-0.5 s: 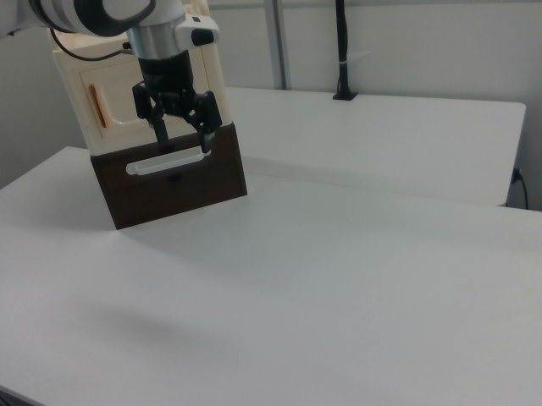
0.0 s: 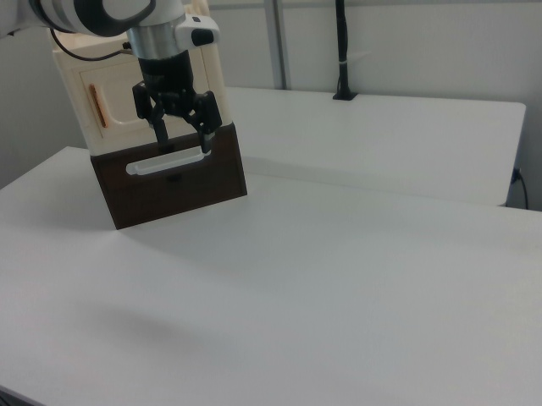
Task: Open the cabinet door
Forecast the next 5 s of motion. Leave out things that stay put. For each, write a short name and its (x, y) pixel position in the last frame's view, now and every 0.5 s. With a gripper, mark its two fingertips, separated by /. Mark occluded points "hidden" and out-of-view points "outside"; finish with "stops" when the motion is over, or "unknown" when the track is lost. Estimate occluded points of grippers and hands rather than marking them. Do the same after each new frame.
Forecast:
gripper: (207, 151)/(166, 143) (207, 151)/(166, 143) (207, 151)/(165, 144) (197, 133)/(151, 136) (153, 108)/(109, 113) (116, 90)/(97, 92) (104, 89)/(90, 90) (98, 90)/(84, 92) (102, 90)/(88, 92) (99, 86)/(85, 88) (101, 91)/(89, 93)

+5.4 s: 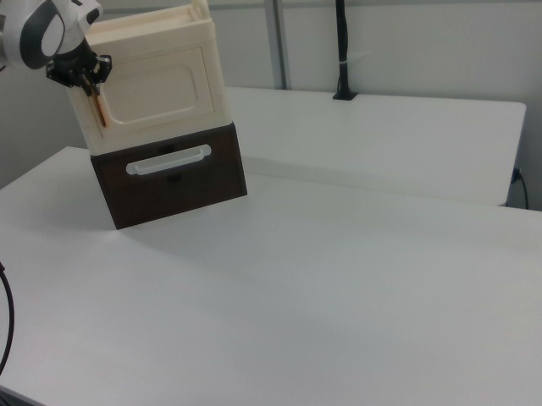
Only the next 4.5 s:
cream cabinet door with orange handle: (149, 93) (151, 95) (152, 96) (170, 98) (189, 100) (208, 102) (217, 101) stops
gripper: (98, 93)/(91, 94) (98, 93)/(92, 94) (103, 100)/(96, 101) (129, 110)/(121, 111) (207, 128)/(174, 126) (272, 122)/(229, 117) (298, 129)/(254, 121) (272, 139)/(227, 129) (214, 138)/(171, 129) (188, 141)/(149, 133)

